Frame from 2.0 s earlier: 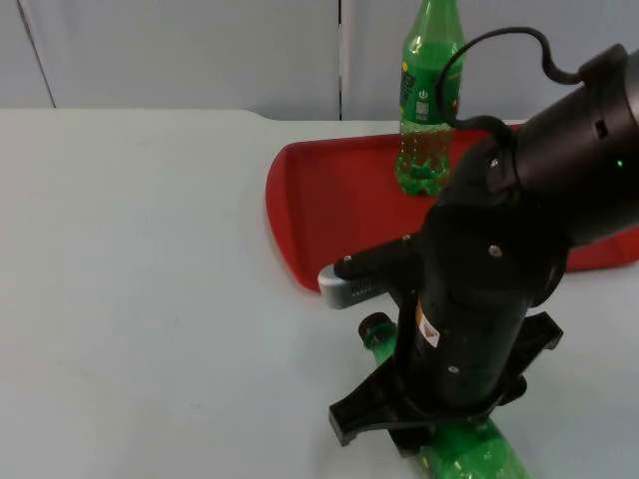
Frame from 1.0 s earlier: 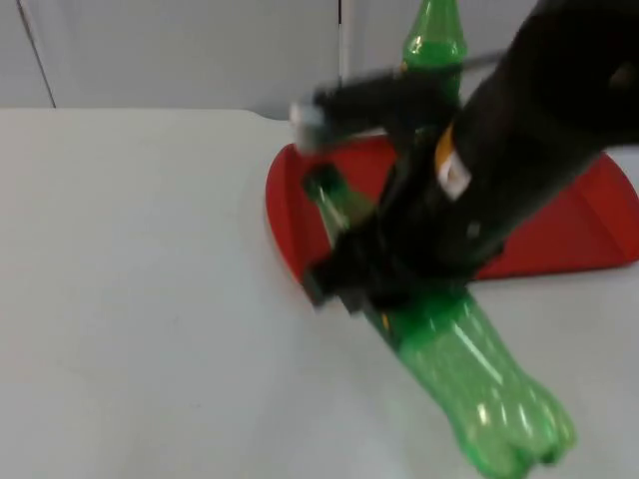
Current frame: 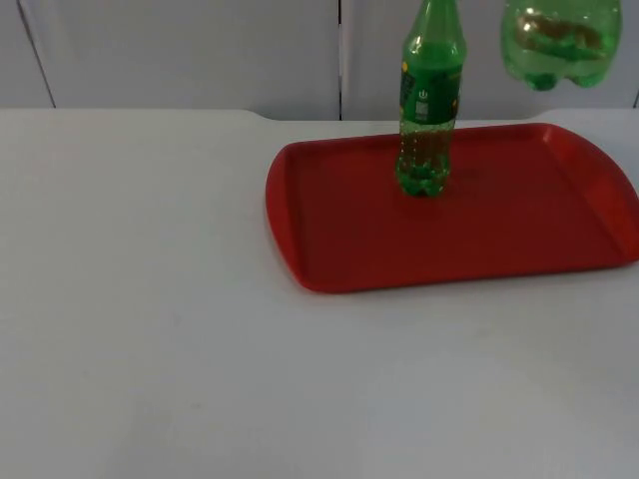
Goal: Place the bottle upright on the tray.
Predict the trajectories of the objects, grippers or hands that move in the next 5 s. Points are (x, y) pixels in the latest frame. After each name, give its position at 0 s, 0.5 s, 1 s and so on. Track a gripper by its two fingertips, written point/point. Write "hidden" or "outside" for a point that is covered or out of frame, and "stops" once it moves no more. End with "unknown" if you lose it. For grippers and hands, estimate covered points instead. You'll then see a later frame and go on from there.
green plastic bottle: (561, 15) (543, 20) (454, 90) (393, 66) (388, 89) (383, 112) (377, 135) stops
robot's right gripper: outside outside (423, 43)/(459, 20) (362, 41)/(394, 18) (345, 103)/(373, 83) (338, 119)/(364, 97) (335, 120)/(370, 93) (326, 128)/(376, 88) (364, 149)/(417, 111) (409, 176)/(468, 138) (486, 207)/(562, 164)

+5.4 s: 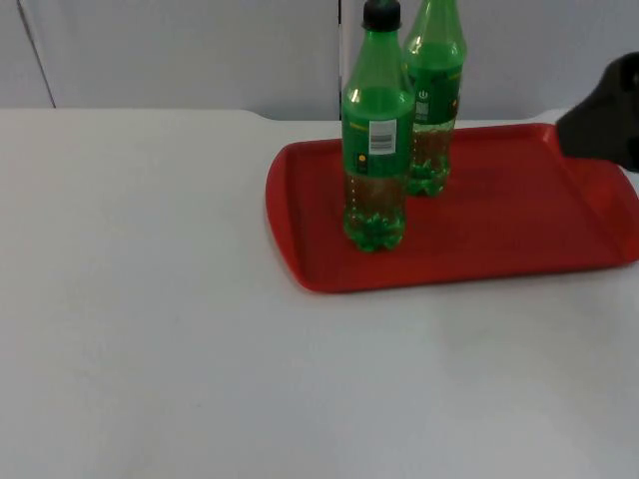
robot's right gripper: (582, 130)/outside outside outside outside outside stops

